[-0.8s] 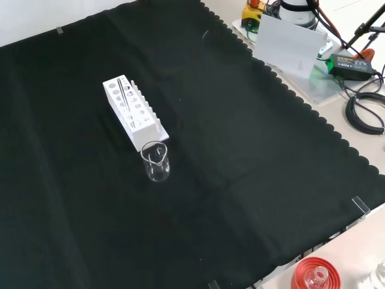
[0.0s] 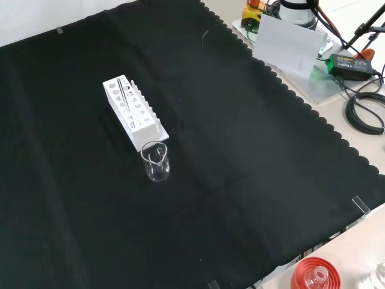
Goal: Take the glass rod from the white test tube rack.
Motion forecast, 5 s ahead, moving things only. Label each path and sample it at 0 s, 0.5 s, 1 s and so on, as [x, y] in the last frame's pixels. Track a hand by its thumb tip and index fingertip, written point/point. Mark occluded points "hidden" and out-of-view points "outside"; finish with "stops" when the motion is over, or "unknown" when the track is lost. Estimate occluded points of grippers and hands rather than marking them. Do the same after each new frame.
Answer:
white robot hand: outside outside outside outside outside outside outside [145, 19]/[99, 15] [143, 32]/[97, 31] [142, 46]/[99, 48] [138, 51]/[96, 54]

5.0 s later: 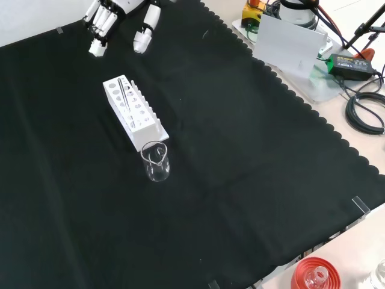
glass rod: [127, 107] [127, 107] [127, 107] [127, 107] [127, 107] [127, 107] [126, 107] [125, 106] [125, 99] [128, 87] [135, 76]
white robot hand: [138, 51]/[96, 54] [136, 66]/[97, 72] [136, 72]/[99, 79] [137, 77]/[102, 86] [135, 83]/[105, 91] [131, 86]/[107, 93] [126, 88]/[114, 93] [124, 88]/[116, 92] [125, 77]/[117, 81] [131, 63]/[121, 67] [140, 51]/[130, 55]

